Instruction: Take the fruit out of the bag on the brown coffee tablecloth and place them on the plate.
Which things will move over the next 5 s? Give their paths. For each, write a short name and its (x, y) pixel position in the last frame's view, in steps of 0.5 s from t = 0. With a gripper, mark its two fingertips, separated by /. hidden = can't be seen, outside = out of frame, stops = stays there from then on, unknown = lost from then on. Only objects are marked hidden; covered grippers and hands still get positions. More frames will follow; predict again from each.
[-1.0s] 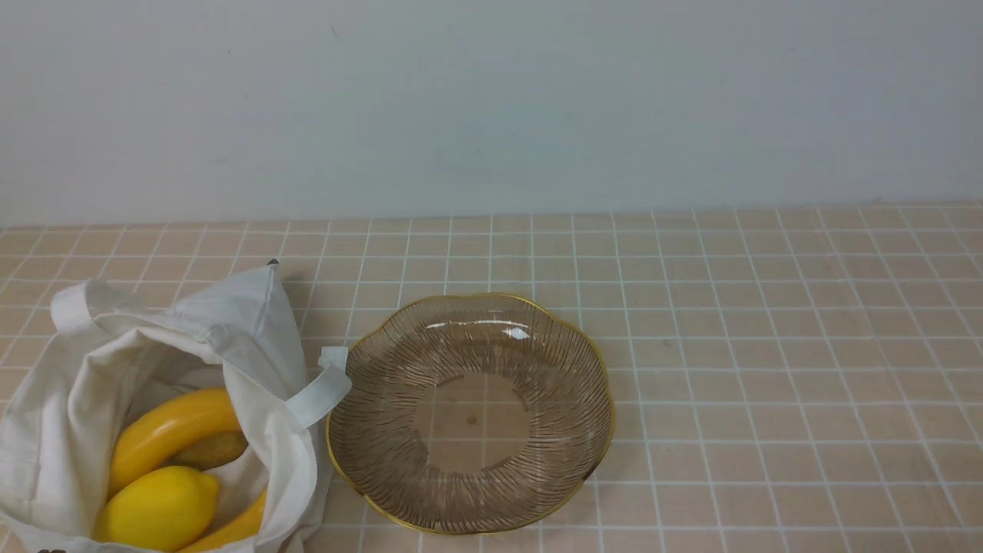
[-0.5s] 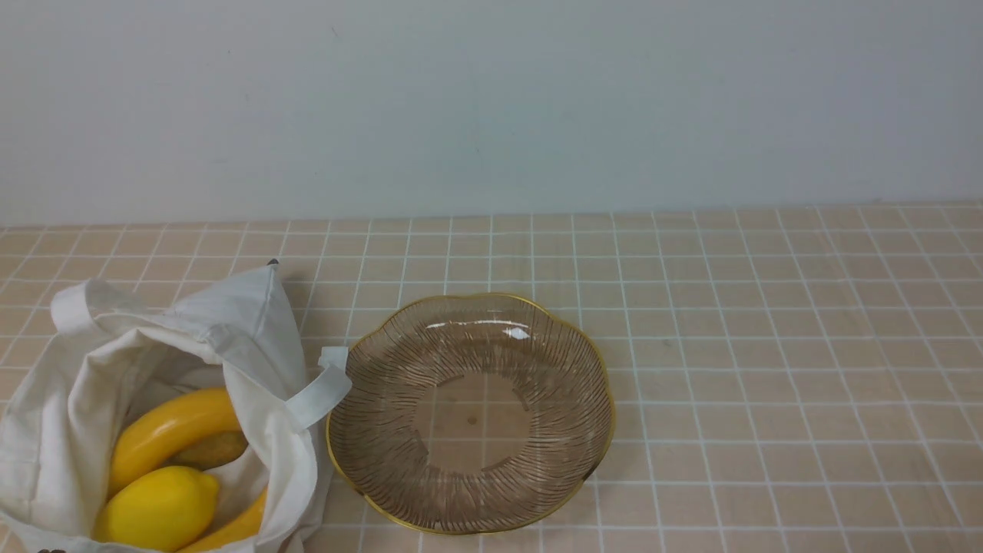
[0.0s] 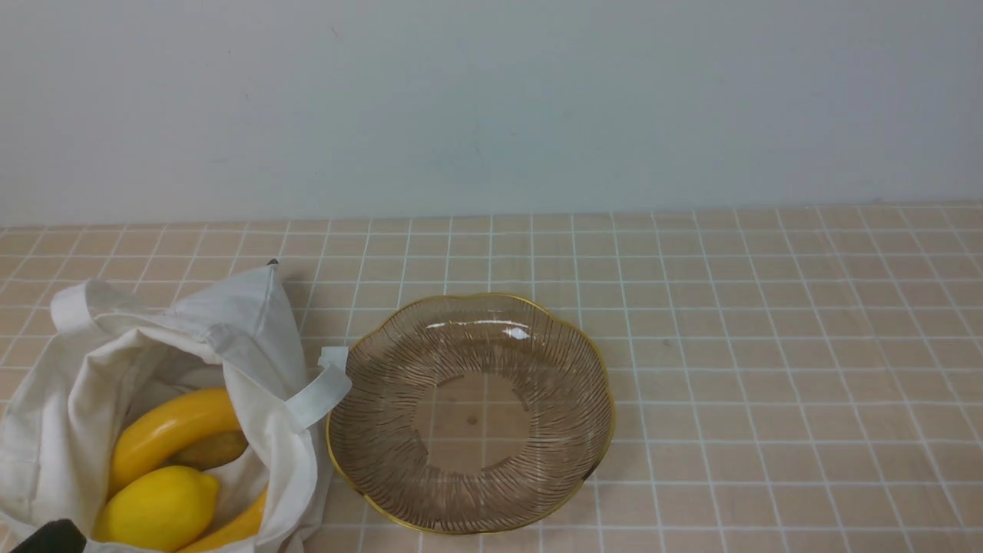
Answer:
yellow lemon: (157, 510) (157, 510) (157, 510) (157, 510) (157, 510) (202, 470) (258, 419) (410, 341) (442, 407) (452, 408) (444, 415)
robot's left gripper: (66, 544)/(66, 544) outside (113, 489)/(113, 489) (166, 461)/(178, 466) (153, 467)/(225, 500) (143, 489)/(199, 515) (163, 439)/(225, 468) (413, 300)/(471, 325) (416, 373)/(481, 385) (409, 244)/(451, 255) (211, 22)/(211, 22)

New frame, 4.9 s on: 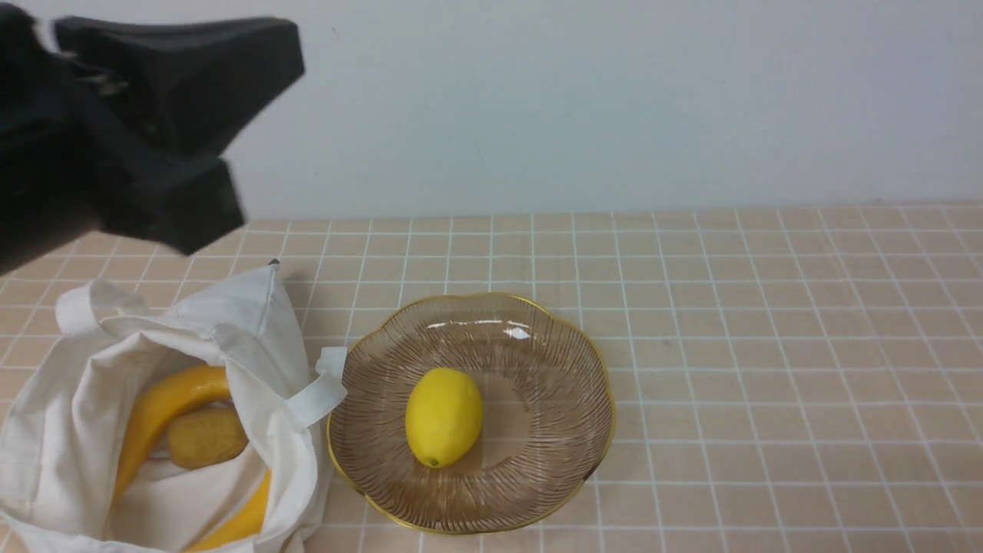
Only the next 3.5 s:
robot's left gripper: (283, 32)/(283, 32) (17, 125)/(17, 125) (6, 165)/(6, 165) outside (1, 530)/(1, 530) outside stops

